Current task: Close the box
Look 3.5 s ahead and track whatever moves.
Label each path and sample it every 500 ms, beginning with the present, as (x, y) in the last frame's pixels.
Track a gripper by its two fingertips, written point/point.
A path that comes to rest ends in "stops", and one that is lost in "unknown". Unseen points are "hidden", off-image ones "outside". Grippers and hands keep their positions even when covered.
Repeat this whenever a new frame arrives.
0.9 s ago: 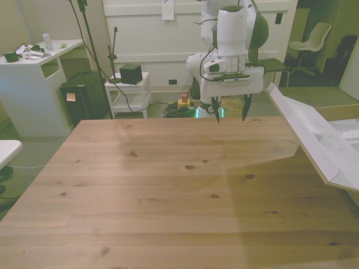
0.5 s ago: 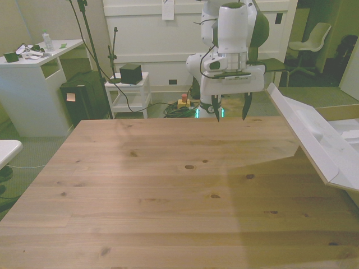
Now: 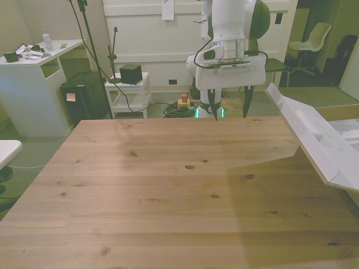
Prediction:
cardboard box with hinged lid: (325, 141) (326, 141) (327, 142) (333, 134) (338, 127) (339, 135) (339, 140) (339, 141)
robot gripper: (217, 120)/(245, 118) (231, 123)/(258, 119) (245, 126)/(272, 120) (272, 114)/(298, 106) (302, 104)/(324, 96) (335, 96)/(352, 90) (314, 94)/(335, 88) (267, 112)/(291, 106)

